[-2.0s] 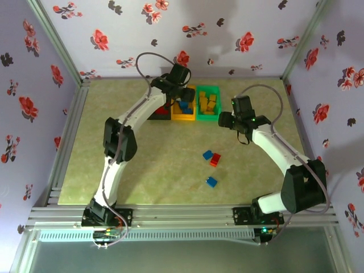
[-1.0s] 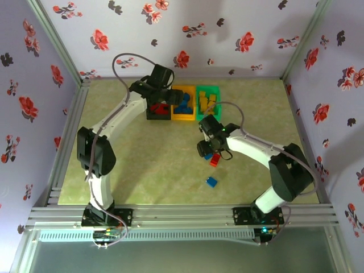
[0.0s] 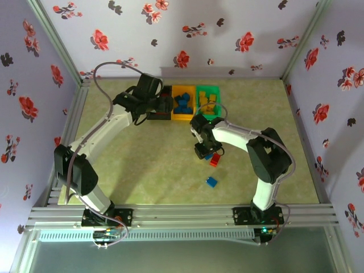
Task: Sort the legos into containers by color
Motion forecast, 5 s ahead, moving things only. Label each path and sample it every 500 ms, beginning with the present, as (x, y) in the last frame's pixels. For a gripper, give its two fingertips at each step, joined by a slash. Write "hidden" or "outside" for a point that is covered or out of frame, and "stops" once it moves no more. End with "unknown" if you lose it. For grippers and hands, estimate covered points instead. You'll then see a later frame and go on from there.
blue lego brick: (208, 155) hidden hidden hidden (183, 103) stops
robot's left gripper: (154, 102)/(169, 103) (153, 103)/(169, 104) (152, 103)/(167, 104) (148, 108)/(164, 109) (148, 113)/(164, 114) (165, 124)/(182, 127) (198, 134)/(213, 140) (207, 150)/(221, 156) (210, 156)/(222, 162) (212, 158)/(221, 162) (213, 157)/(219, 160)
robot's right gripper: (202, 155)/(211, 151) (204, 155)/(210, 152) (204, 147)/(207, 145) (193, 107)/(196, 106) (181, 96)/(189, 93) (196, 99)/(206, 98) (223, 108)/(234, 109) (234, 112)/(246, 114) stops

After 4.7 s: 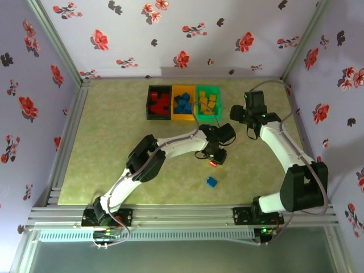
red lego brick: (215, 159) hidden hidden hidden hidden (160, 101) (160, 101) (160, 101) (160, 101) hidden (160, 101)
robot's left gripper: (213, 158)/(220, 161) (208, 154)/(213, 156) (177, 116)/(183, 118) (157, 100)/(163, 101) (149, 92)/(163, 93) (143, 94)/(158, 94) (145, 96)/(161, 96) (145, 96)/(161, 96) (145, 97)/(161, 97) (145, 100)/(160, 101) (141, 102)/(157, 103)
robot's right gripper: (235, 112)/(247, 115) (237, 113)/(248, 115) (237, 114)/(248, 116) (224, 120)/(235, 121) (212, 133)/(223, 132) (207, 167)/(218, 164) (206, 181)/(218, 177) (208, 183)/(219, 179) (209, 182)/(216, 179) (205, 162)/(212, 160) (207, 113)/(214, 111)

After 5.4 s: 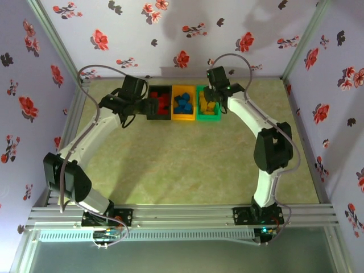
robot's left gripper: (137, 104)/(154, 105) (136, 104)/(153, 105) (136, 104)/(153, 105) (133, 105)/(152, 105) (119, 94)/(142, 94) (102, 98)/(124, 94) (90, 117)/(111, 110) (86, 132)/(105, 125) (93, 133)/(113, 128) (96, 130)/(115, 127) (96, 130)/(115, 126)
robot's right gripper: (209, 94)/(216, 93) (202, 87)/(208, 86) (181, 90)/(190, 88) (185, 95)/(198, 92) (216, 95)/(237, 92) (254, 101)/(277, 107) (261, 109)/(282, 118) (254, 118)/(275, 124) (251, 119)/(271, 123) (244, 127)/(263, 131) (244, 125)/(263, 128)

